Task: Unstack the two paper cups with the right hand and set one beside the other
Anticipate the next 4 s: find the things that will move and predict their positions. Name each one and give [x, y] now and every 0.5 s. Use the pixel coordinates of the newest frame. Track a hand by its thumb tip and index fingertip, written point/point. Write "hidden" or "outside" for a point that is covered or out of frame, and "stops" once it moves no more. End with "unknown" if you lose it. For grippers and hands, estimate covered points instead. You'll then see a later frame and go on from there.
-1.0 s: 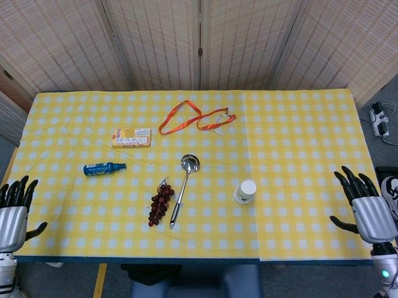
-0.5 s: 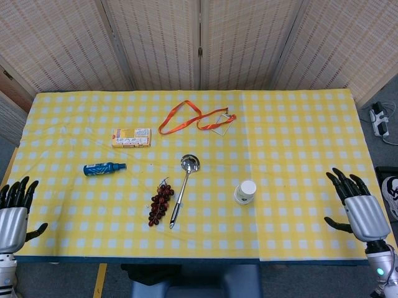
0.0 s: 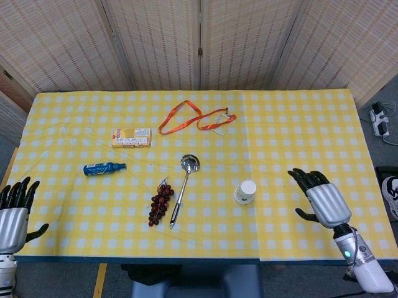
white paper cup: [245, 192] [245, 192] [245, 192] [245, 191] [244, 186] [262, 177] [268, 187] [267, 190] [265, 189]
right robot hand: [296, 210]/[289, 172] [266, 202]/[254, 175] [254, 197]/[242, 175] [253, 195]/[242, 177] [252, 191]/[243, 173] [272, 184]/[263, 164] [277, 192]/[269, 174] [275, 195]/[267, 177] [280, 192]/[272, 169]

